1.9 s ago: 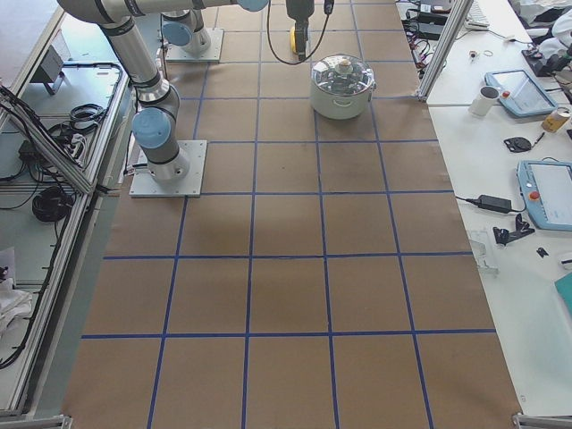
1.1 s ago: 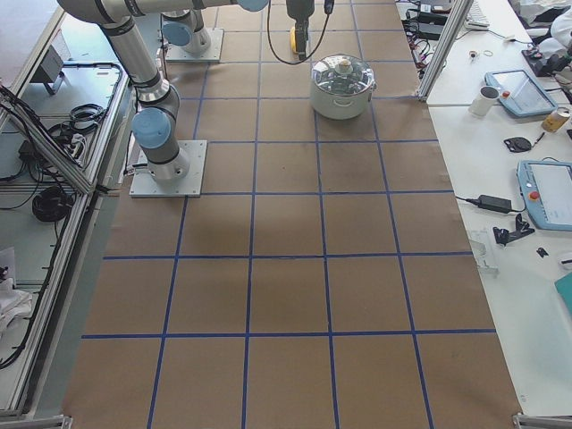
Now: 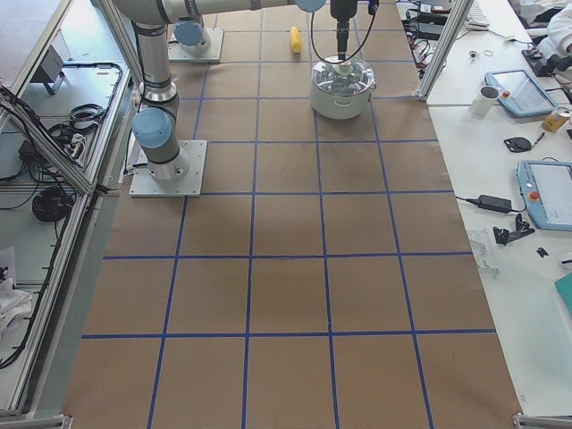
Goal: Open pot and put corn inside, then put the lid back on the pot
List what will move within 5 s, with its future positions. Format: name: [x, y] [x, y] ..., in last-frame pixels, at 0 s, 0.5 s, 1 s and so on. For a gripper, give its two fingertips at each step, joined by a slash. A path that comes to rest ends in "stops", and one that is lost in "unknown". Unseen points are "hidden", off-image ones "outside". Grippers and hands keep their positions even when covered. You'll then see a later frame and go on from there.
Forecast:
glass pot lid: [342, 73] [342, 73] [342, 73] [342, 73] [342, 73] [343, 73] [342, 72] [328, 72] [315, 72] [306, 72] [306, 72]
yellow corn cob: [295, 40] [295, 40] [295, 40] [295, 40] [296, 40] [297, 39] [301, 37] [312, 32] [324, 27] [335, 28] [343, 47]
robot's left gripper: outside [291, 14]/[309, 20] [287, 24]/[305, 27] [287, 39]/[304, 38] [285, 42]/[302, 42] [289, 46]/[300, 46] [291, 41]/[299, 40] [305, 19]/[311, 19] [317, 14]/[324, 14] [329, 32]/[336, 31] [342, 55]/[350, 53]
robot's right gripper: [333, 43]/[332, 61] [359, 53]/[357, 68] [356, 52]/[354, 67] [349, 61]/[348, 75] [346, 63]/[346, 76] [345, 67]/[346, 75] [346, 57]/[347, 65] [327, 50]/[328, 58] [310, 60]/[311, 69] stops

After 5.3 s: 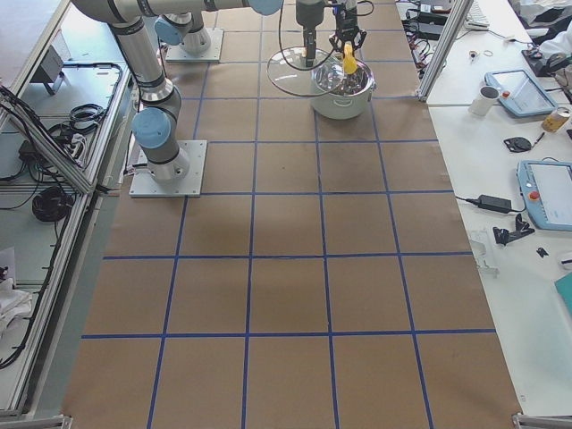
glass pot lid: [306, 72] [306, 72] [306, 72] [306, 72] [306, 72] [313, 70] [322, 67] [339, 58] [344, 59] [344, 64] [345, 69]
yellow corn cob: [349, 59] [348, 63] [347, 67] [346, 72] [342, 86] stops
robot's left gripper: [344, 62]/[352, 61] [342, 69]/[350, 67] [341, 72]/[349, 71] [340, 74]/[348, 73] [335, 73]/[353, 70] [334, 62]/[356, 57] [329, 36]/[352, 31] [325, 6]/[347, 4] outside outside outside
robot's right gripper: [309, 59]/[310, 68] [309, 59]/[310, 69] [309, 59]/[310, 68] [309, 59]/[310, 68] [309, 59]/[310, 68] [309, 59]/[310, 69] [321, 57]/[322, 66] [343, 50]/[344, 58] [345, 50]/[344, 58] [348, 58]/[348, 65] [348, 61]/[349, 69]

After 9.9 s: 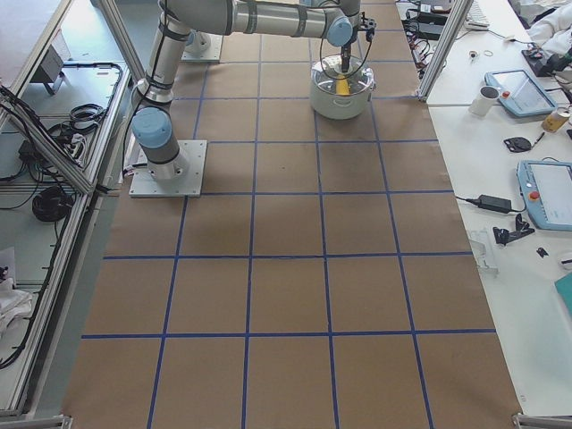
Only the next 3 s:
robot's right gripper: [345, 68]/[345, 76] [345, 62]/[344, 76] [338, 51]/[338, 66] [310, 53]/[311, 69] stops

